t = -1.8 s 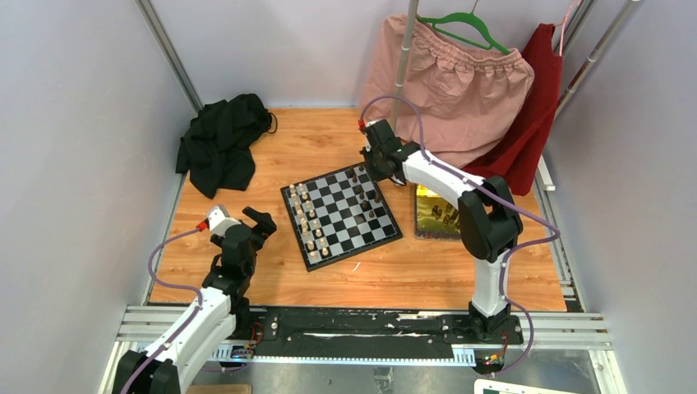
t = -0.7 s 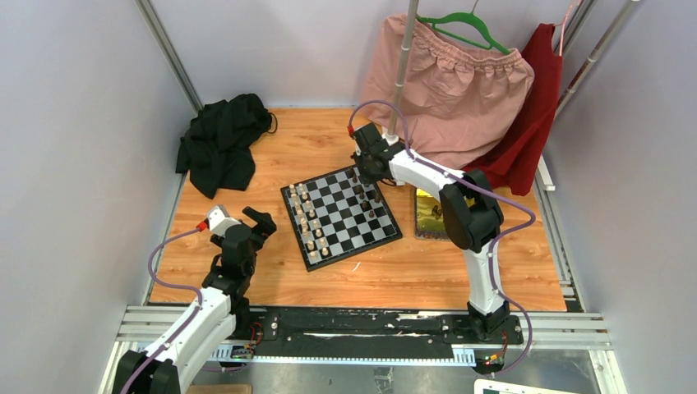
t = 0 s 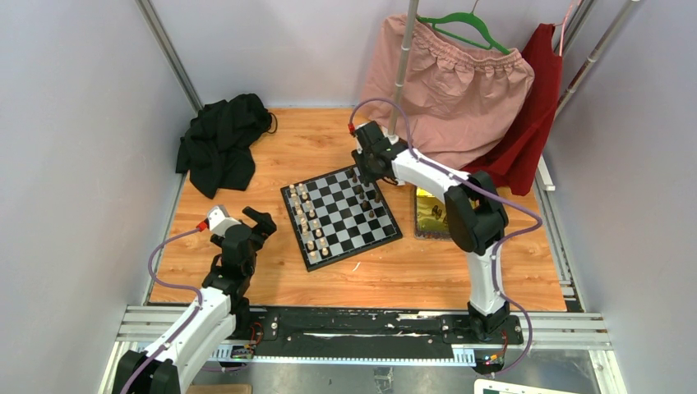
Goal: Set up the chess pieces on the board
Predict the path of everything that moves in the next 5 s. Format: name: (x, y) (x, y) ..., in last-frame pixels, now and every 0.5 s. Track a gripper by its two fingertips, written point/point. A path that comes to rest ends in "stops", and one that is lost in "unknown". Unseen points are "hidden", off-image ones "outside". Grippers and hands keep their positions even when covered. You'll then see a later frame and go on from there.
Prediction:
robot's right gripper: (365, 180)/(371, 177) (385, 172)/(392, 170) (436, 193)/(444, 193) (447, 195)/(455, 196) (451, 202)/(458, 204) (452, 202)/(459, 204) (451, 199)/(458, 201) (452, 199)/(457, 200) (451, 193)/(455, 194) (430, 172)/(434, 173) (387, 158)/(391, 157)

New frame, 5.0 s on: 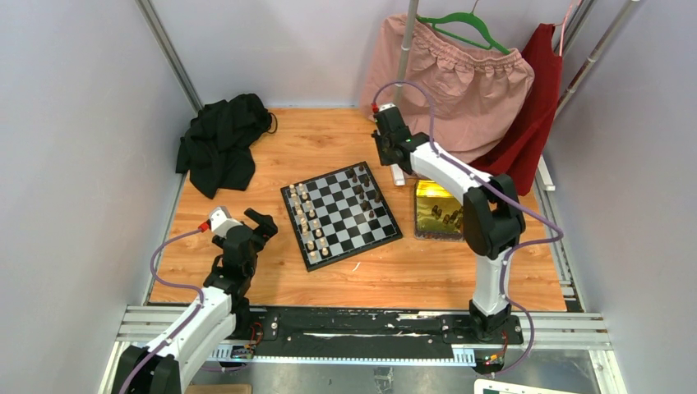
robot's right gripper: (385, 158)/(389, 157) (366, 159)/(370, 158) (362, 164)/(365, 162) (361, 167)/(365, 165) (361, 169)/(365, 167) (362, 172)/(366, 170) (362, 173)/(366, 171) (361, 175)/(367, 171) (360, 173)/(367, 169) (384, 169)/(393, 165) (427, 209)/(437, 208)

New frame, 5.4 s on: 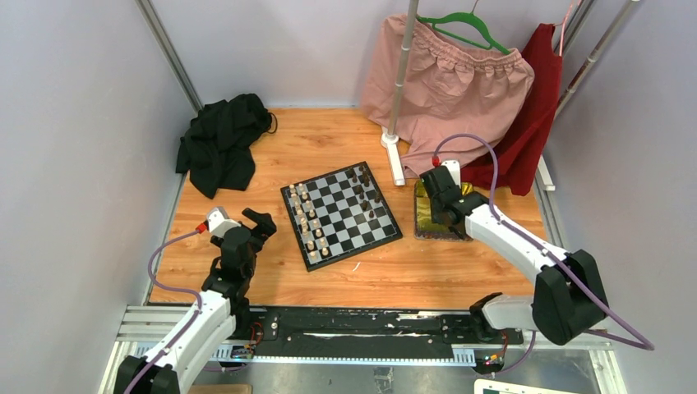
robot's right gripper: (442, 214)/(452, 214) (439, 216)/(449, 216) (437, 208)/(447, 208) (437, 207)/(446, 207) (440, 205)/(448, 205) (442, 210)/(449, 210) (443, 212)/(449, 212) (445, 214)/(449, 214) (447, 213)/(448, 213) (449, 205)/(451, 205) (413, 203)/(414, 203)

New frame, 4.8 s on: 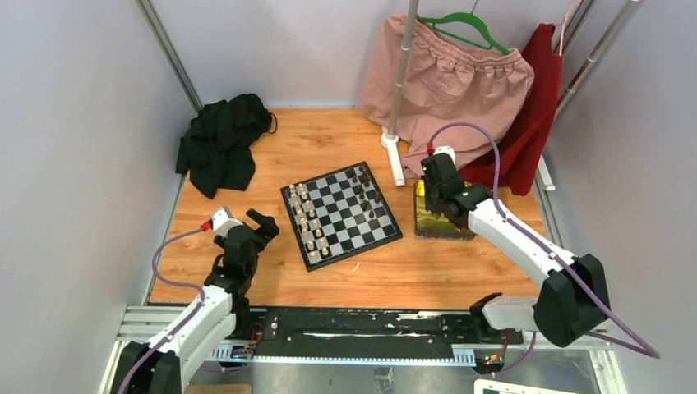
robot's right gripper: (433, 200)/(435, 200) (400, 213)/(401, 212) (388, 215)/(390, 215) (385, 218)/(387, 218) (382, 220)/(389, 217) (378, 213)/(386, 209) (409, 197)/(422, 193) (430, 203)/(442, 201) (431, 206)/(438, 205) (431, 206)/(434, 205) (424, 194)/(426, 194)

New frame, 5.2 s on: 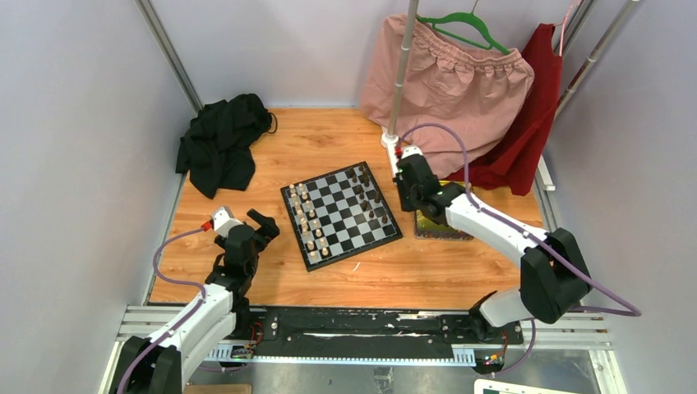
robot's right gripper: (405, 199)/(407, 199) (373, 213)/(375, 211) (370, 220)/(372, 219) (371, 222)/(373, 221) (371, 221)/(373, 219) (372, 221)/(375, 219) (370, 222)/(377, 218) (369, 212)/(377, 208) (414, 195)/(423, 194) (438, 201)/(447, 201) (438, 206)/(446, 207)

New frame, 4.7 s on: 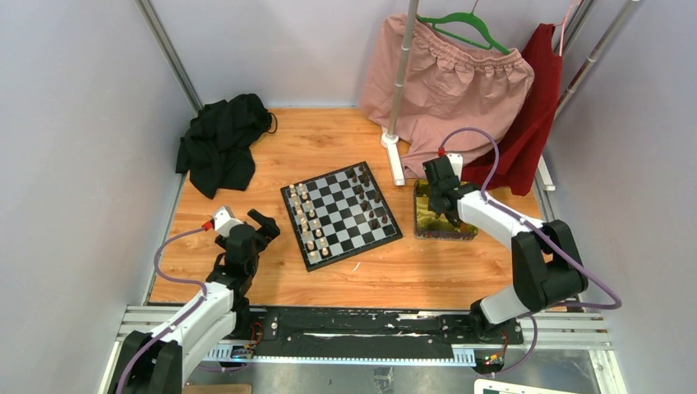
dark chess pawn: (445, 219) (445, 219) (445, 219) hidden hidden hidden hidden hidden hidden hidden (380, 233)
robot's right gripper: (438, 204)/(446, 205) (437, 208)/(445, 209) (440, 206)/(441, 206) (425, 200)/(425, 200) (388, 216)/(388, 216) (379, 231)/(379, 231) (375, 229)/(375, 229) (376, 229)/(377, 228) (374, 230)/(380, 227) (373, 227)/(379, 224) (423, 194)/(430, 194)

